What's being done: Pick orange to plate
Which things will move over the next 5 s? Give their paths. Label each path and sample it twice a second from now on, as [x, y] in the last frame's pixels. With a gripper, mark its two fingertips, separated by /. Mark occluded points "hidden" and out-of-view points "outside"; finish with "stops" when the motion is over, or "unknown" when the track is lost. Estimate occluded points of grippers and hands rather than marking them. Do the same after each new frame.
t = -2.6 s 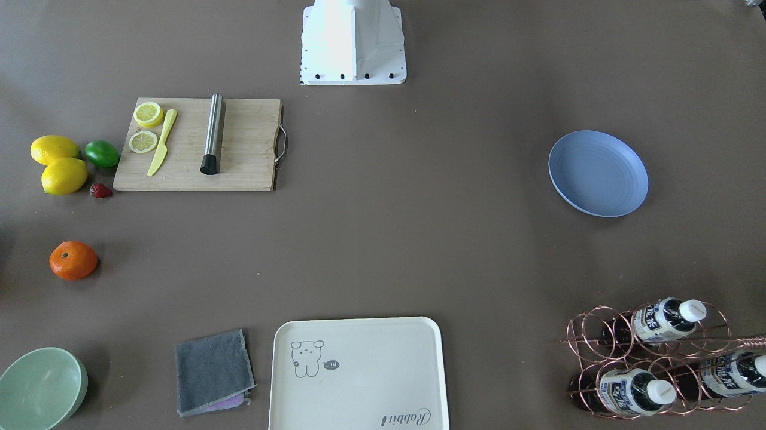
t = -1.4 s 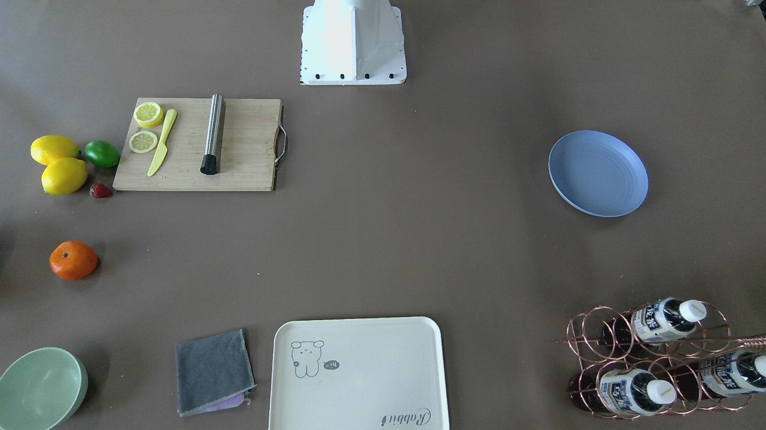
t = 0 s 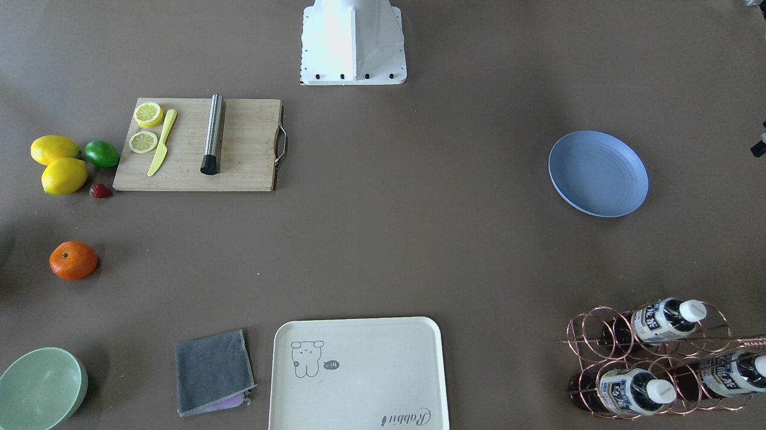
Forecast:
blue plate: [598, 173] [598, 173] [598, 173] [593, 172] [585, 171] [577, 170] [513, 176] [439, 184] [365, 192] [359, 196] [357, 197]
robot's left gripper: outside/[752, 154] [712, 190]/[676, 180] [658, 191]/[628, 182] [646, 185]/[633, 181] [637, 173]/[635, 173] [622, 179]/[621, 178] [556, 195]/[555, 195] [461, 196]/[459, 196] [415, 196]/[414, 196] [411, 200]/[407, 199] [490, 214]/[454, 209]
robot's right gripper: outside outside [3, 201]/outside [2, 202]/outside [2, 202]/outside [2, 202]/outside [2, 202]/outside [3, 202]/outside [4, 204]/outside [6, 205]/outside [31, 214]/outside

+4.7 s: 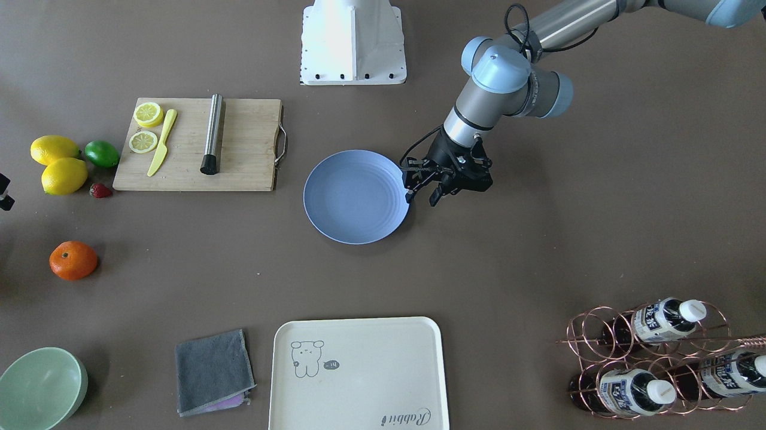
orange: [73, 260] [73, 260] [73, 260] [73, 260] [73, 260] [73, 260] [73, 260] [114, 254] [171, 245] [267, 212] [337, 188]
robot's left gripper: [428, 205]/[409, 203] [550, 214]/[509, 207] [714, 193]/[671, 179] outside outside outside outside outside outside outside outside
robot's right gripper: [10, 206]/outside [59, 223]/[8, 226] [102, 238]/[52, 240] [102, 242]/[53, 244] [96, 254]/[49, 258] [96, 258]/[48, 261] [101, 258]/[54, 261] [105, 258]/[67, 262] [195, 245]/[157, 243] [311, 210]/[278, 201] [359, 194]/[328, 185]

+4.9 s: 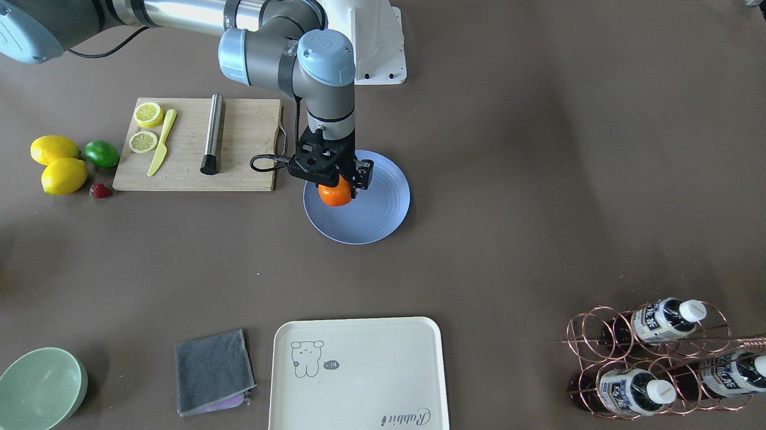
orange: [335, 189] [342, 187] [348, 185] [351, 190] stops
robot's right gripper: [352, 196]/[320, 186] [365, 190]/[334, 180] [365, 193]/[333, 183] [363, 200]/[321, 191] [257, 246]/[206, 240] [55, 260]/outside outside outside outside outside outside

